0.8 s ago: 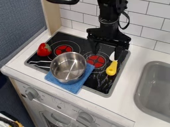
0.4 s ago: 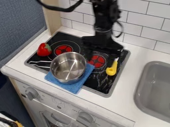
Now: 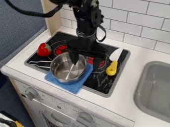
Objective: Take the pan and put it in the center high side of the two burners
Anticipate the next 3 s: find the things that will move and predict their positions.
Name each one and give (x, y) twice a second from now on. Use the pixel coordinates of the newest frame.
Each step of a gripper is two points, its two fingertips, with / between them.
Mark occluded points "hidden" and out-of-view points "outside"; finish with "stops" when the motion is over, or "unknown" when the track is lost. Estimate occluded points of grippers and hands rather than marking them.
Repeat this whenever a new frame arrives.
small silver pan: (67, 68) (67, 68) (68, 67) (72, 51) (77, 45) (82, 43) (85, 41)
black robot gripper: (75, 64)/(95, 71) (76, 72)/(92, 76) (80, 73)/(88, 76) (86, 58)/(90, 60) (89, 52)/(94, 54) (93, 52)/(97, 54) (95, 51)/(99, 53)

